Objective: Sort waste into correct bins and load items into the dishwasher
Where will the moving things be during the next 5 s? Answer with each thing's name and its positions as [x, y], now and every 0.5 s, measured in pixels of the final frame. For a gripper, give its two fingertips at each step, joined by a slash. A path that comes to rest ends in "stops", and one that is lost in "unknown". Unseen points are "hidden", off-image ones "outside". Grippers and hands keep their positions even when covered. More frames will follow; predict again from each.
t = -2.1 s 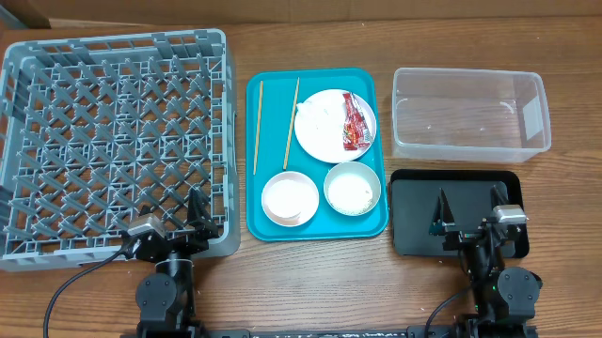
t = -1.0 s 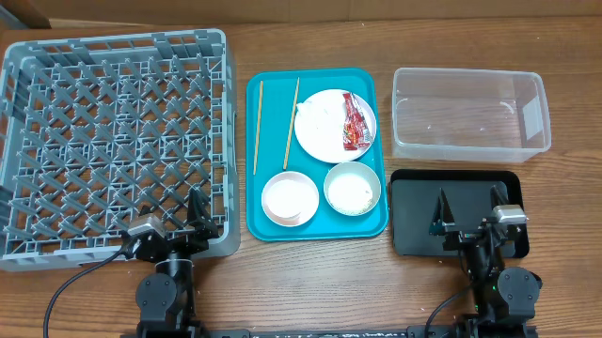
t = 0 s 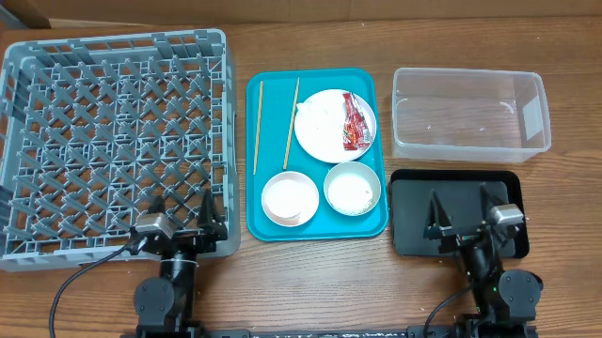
white cup: [288, 196] [288, 196] [288, 196] [288, 196] [288, 196] [293, 193] [315, 154] [330, 138] [307, 144] [293, 145] [282, 138]
robot's left gripper: [162, 197]/[207, 191] [164, 177]/[215, 172] [184, 170]/[232, 155] [184, 189]/[232, 174] [170, 194]/[213, 182] [170, 196]/[213, 185] [211, 169]/[253, 167] [283, 142]/[284, 143] [296, 151]/[291, 154] [297, 152]/[293, 155] [286, 147]/[286, 149]
robot's right gripper: [432, 193]/[481, 185] [441, 175]/[489, 173] [375, 128]/[412, 131] [295, 196]/[327, 194] [296, 197]/[311, 197] [310, 197]/[311, 197] [356, 133]/[356, 133] [353, 134]/[353, 134] [330, 128]/[330, 128] [315, 136]/[315, 134] [346, 124]/[356, 114]

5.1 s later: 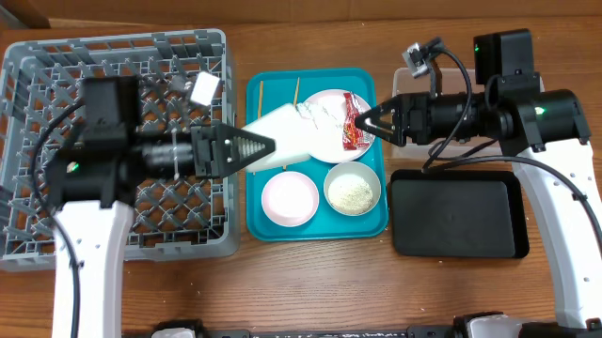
white cup: [279, 137] [227, 175] [175, 213] [173, 221] [178, 225] stops
crumpled white napkin: [319, 115] [319, 115] [319, 115] [319, 115] [319, 115] [319, 115] [326, 114] [378, 116] [441, 123] stops
robot's left gripper: [269, 146]/[275, 145] [141, 224]/[168, 203] [144, 235]/[169, 216] [152, 244]/[185, 217] [144, 170]/[189, 151] [120, 180]/[184, 171] stops
robot's right gripper: [356, 124]/[369, 118] [371, 148]/[396, 148] [372, 148]/[399, 148] [372, 148]/[399, 148] [339, 148]/[375, 141] [318, 120]/[345, 116] [332, 147]/[332, 147] [412, 95]/[416, 96] [385, 105]/[413, 111] [329, 112]/[359, 105] [347, 120]/[359, 117]

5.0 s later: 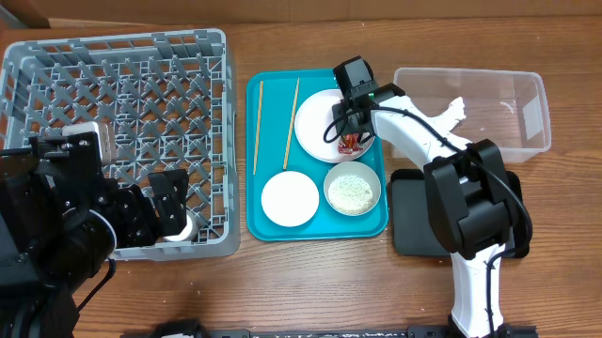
red wrapper: [352, 129] [348, 133] [414, 105] [414, 123] stops
pale grey bowl: [352, 189] [352, 189] [352, 189] [352, 189] [352, 189] [352, 189] [352, 189] [356, 192] [369, 194] [393, 197] [419, 202]
white rice: [351, 193] [351, 193] [351, 193] [351, 193] [351, 193] [351, 193] [351, 193] [355, 198] [368, 200] [398, 205] [431, 216]
robot's right gripper: [347, 120]/[359, 117] [356, 122]/[356, 122] [424, 86]/[435, 88] [382, 98]/[406, 99] [284, 189]/[303, 182] [320, 172]/[330, 170] [322, 190]/[330, 190] [330, 196]/[330, 196] [334, 195]/[334, 195] [378, 191]/[378, 191] [412, 199]/[412, 199]

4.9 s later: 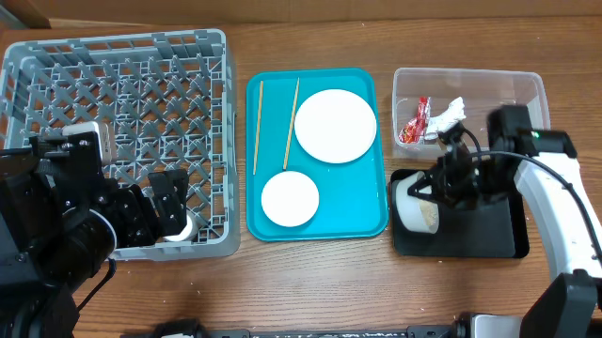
pale grey bowl: [417, 202] [427, 202] [434, 194] [434, 190] [430, 191] [405, 202] [369, 208] [360, 203] [352, 198] stops
white rice: [427, 212] [441, 225] [452, 223] [448, 220] [446, 219] stops
robot's right gripper: [410, 193]/[410, 193] [438, 192]/[438, 192] [445, 184]/[445, 185] [447, 179]/[447, 179] [446, 180]/[446, 180] [413, 200]/[413, 200] [348, 209]/[348, 209] [334, 202]/[349, 197] [297, 183]/[316, 174] [251, 149]/[283, 140] [290, 141]/[325, 133]

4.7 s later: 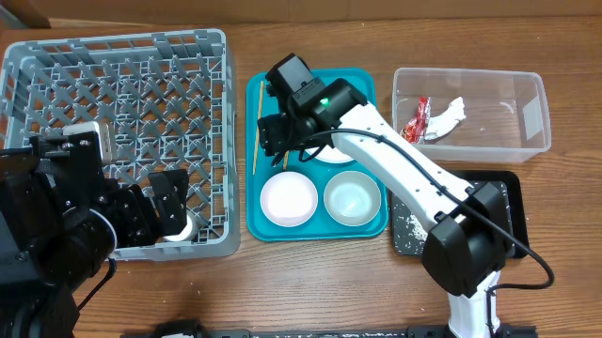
robot's left gripper: [121, 184]/[185, 175] [121, 184]/[185, 175] [121, 184]/[185, 175] [121, 184]/[185, 175] [121, 182]/[185, 173] [121, 182]/[185, 173] [121, 182]/[185, 173] [122, 182]/[185, 173] [129, 169]/[181, 142] [213, 187]/[257, 169] [247, 209]/[289, 208]
robot's right gripper: [262, 145]/[292, 138] [342, 138]/[395, 126] [388, 179]/[452, 163] [489, 157]/[562, 154] [464, 194]/[524, 191] [449, 193]/[503, 191] stops

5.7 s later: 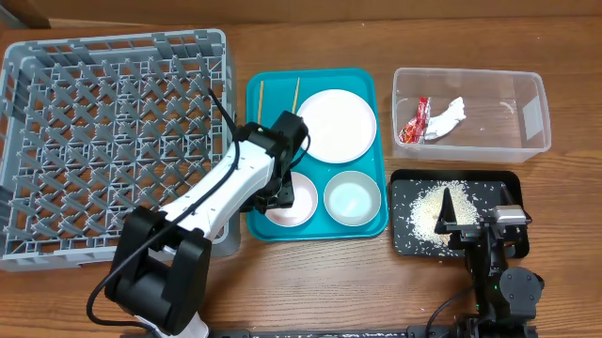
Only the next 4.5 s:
small pale pink dish: [290, 199] [286, 196] [278, 191] [183, 131] [152, 121] [152, 129] [141, 128] [134, 126] [153, 130] [156, 134]
robot's left gripper: [252, 208]/[275, 206] [266, 206]/[266, 206] [248, 194]/[248, 194] [164, 134]/[165, 134] [132, 124]/[132, 124] [143, 133]/[143, 133] [132, 125]/[132, 125] [126, 131]/[126, 131] [147, 132]/[151, 133] [143, 141]/[161, 144]

